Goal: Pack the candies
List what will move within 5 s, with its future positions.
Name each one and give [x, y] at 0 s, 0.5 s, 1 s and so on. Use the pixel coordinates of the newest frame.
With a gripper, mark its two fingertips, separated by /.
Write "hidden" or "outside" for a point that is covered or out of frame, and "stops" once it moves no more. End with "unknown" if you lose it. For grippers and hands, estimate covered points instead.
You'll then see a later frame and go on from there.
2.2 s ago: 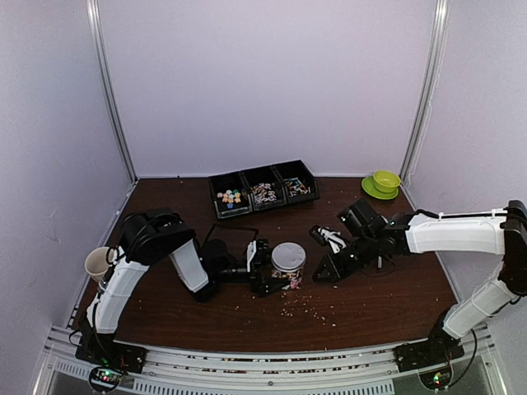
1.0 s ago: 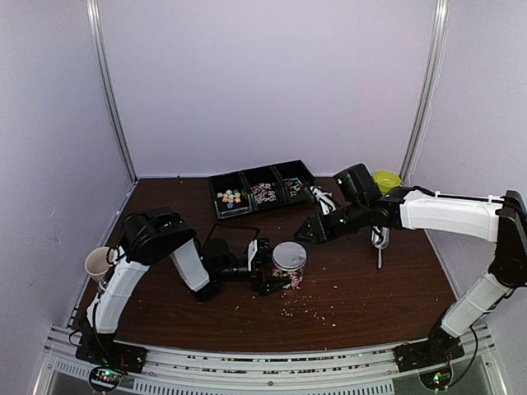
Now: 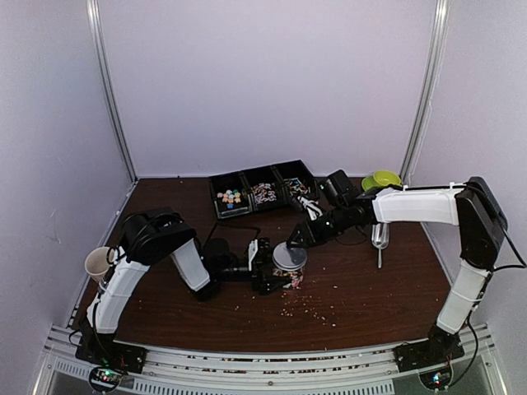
robot's left gripper: [287, 258]/[290, 280] [287, 259]/[290, 280] [287, 259]/[290, 280] [288, 258]/[291, 279] [289, 259]/[291, 280] [289, 259]/[291, 280] [289, 259]/[291, 280] [289, 259]/[291, 280] [289, 259]/[291, 279] [286, 255]/[292, 274] [281, 252]/[291, 269]
robot's right gripper: [288, 245]/[294, 243] [298, 246]/[301, 246] [304, 257]/[306, 256] [305, 256]/[319, 247] [303, 254]/[313, 223] [296, 269]/[297, 237] [290, 268]/[290, 237] [290, 267]/[291, 239] [289, 265]/[291, 240] [284, 257]/[296, 236] [278, 250]/[300, 235]

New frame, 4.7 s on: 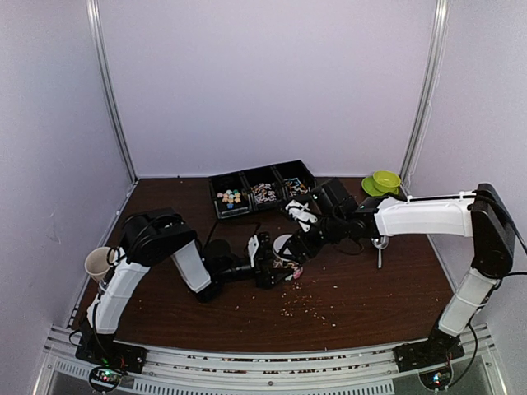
clear candy jar: [288, 260] [283, 260] [286, 266] [289, 272] [292, 278] [292, 278] [291, 277] [290, 275] [287, 270] stops
silver jar lid: [289, 247] [283, 247] [286, 253] [289, 258] [292, 264] [292, 264] [292, 263] [291, 261] [288, 256] stops
robot's left gripper: [284, 253]/[292, 272] [279, 253]/[289, 271] [289, 264]/[292, 285] [292, 270]/[292, 291] [292, 270]/[292, 291] [292, 270]/[292, 291] [291, 268]/[292, 289] [290, 266]/[292, 287] [285, 262]/[290, 282] [279, 258]/[288, 278] [282, 258]/[289, 279]
robot's right gripper: [281, 252]/[298, 235] [277, 243]/[302, 227] [295, 254]/[301, 222] [303, 272]/[295, 240] [301, 277]/[292, 248] [300, 278]/[291, 251] [297, 276]/[290, 250] [294, 273]/[291, 249] [286, 268]/[292, 245] [276, 259]/[297, 241] [287, 250]/[301, 222]

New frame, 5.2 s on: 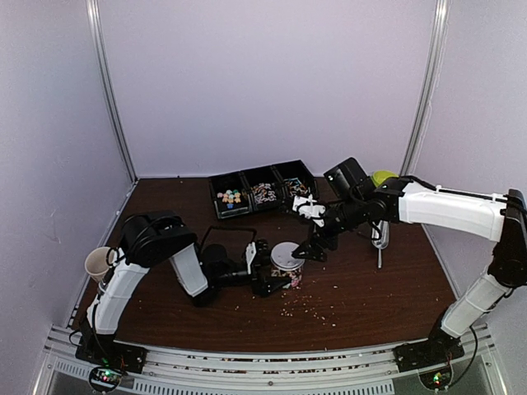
robot's left gripper: [284, 260]/[290, 281] [291, 268]/[292, 290] [291, 269]/[292, 291] [291, 269]/[292, 291] [290, 266]/[292, 288] [285, 262]/[290, 283] [279, 255]/[288, 275] [279, 255]/[288, 275] [287, 263]/[292, 285] [290, 267]/[292, 289] [290, 267]/[292, 289]
robot's right gripper: [294, 256]/[299, 224] [302, 280]/[294, 249] [298, 278]/[290, 247] [296, 277]/[288, 250] [293, 275]/[289, 249] [286, 270]/[292, 245] [278, 263]/[295, 242] [275, 265]/[295, 240] [295, 274]/[298, 242] [294, 278]/[291, 246] [293, 278]/[290, 248]

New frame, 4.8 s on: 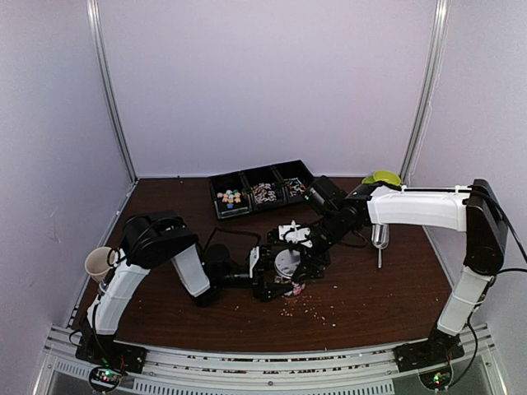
clear candy jar: [290, 275] [290, 275] [290, 275] [290, 275] [290, 274] [288, 274] [290, 270] [306, 254] [325, 221] [342, 196] [345, 197]
silver jar lid: [291, 262] [291, 262] [291, 262] [291, 262] [291, 261] [289, 261] [291, 256] [307, 240] [326, 207] [344, 183] [347, 185]
robot's left gripper: [290, 267]/[292, 289] [290, 267]/[292, 289] [290, 266]/[292, 289] [290, 266]/[292, 289] [289, 265]/[292, 288] [288, 266]/[291, 288] [285, 260]/[292, 285] [278, 256]/[288, 280] [273, 255]/[286, 278] stops
robot's right gripper: [294, 280]/[291, 249] [292, 276]/[290, 248] [292, 277]/[290, 248] [291, 276]/[290, 250] [288, 276]/[291, 250] [285, 274]/[293, 249] [284, 267]/[296, 245] [295, 253]/[311, 234] [318, 208]/[337, 195] [334, 187]/[354, 179] [337, 189]/[357, 182]

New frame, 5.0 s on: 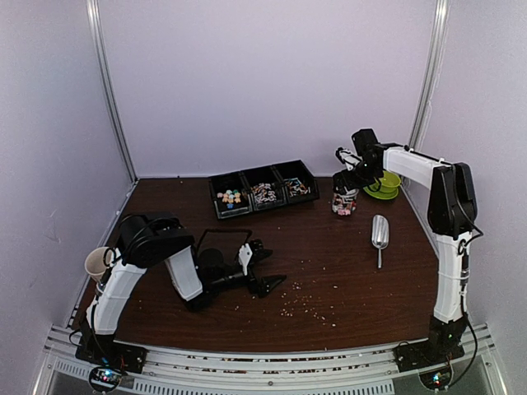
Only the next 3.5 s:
robot's left gripper: [272, 255]/[285, 278] [272, 255]/[285, 278] [275, 250]/[291, 270] [259, 217]/[283, 233] [184, 180]/[214, 189] [118, 207]/[148, 210] [94, 225]/[124, 227] [92, 226]/[124, 230]
robot's right gripper: [337, 189]/[357, 182] [336, 189]/[359, 182] [358, 165]/[385, 160] [383, 182]/[412, 179] [399, 213]/[428, 208] [421, 217]/[451, 213] [425, 215]/[456, 213] [425, 217]/[456, 214]

